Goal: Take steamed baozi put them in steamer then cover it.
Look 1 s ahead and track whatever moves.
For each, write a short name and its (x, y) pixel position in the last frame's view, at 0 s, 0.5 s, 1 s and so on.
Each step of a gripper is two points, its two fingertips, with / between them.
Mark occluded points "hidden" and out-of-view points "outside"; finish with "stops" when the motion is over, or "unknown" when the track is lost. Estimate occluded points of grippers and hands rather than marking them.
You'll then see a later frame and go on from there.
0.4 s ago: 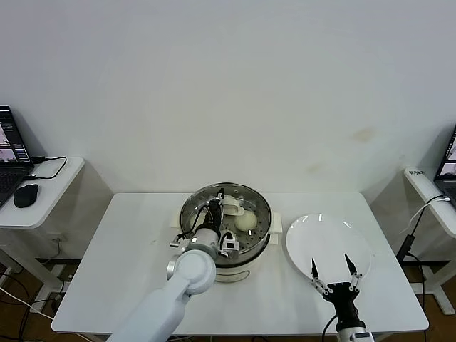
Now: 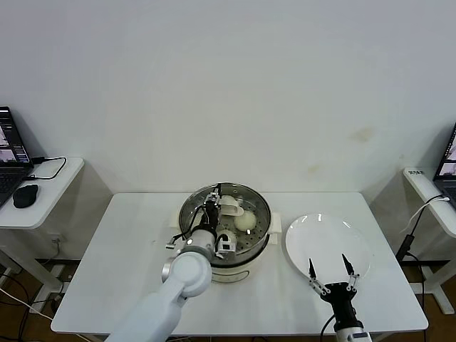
robot's left gripper: (222, 186)/(223, 192) (212, 186)/(217, 206) (178, 205)/(201, 226)

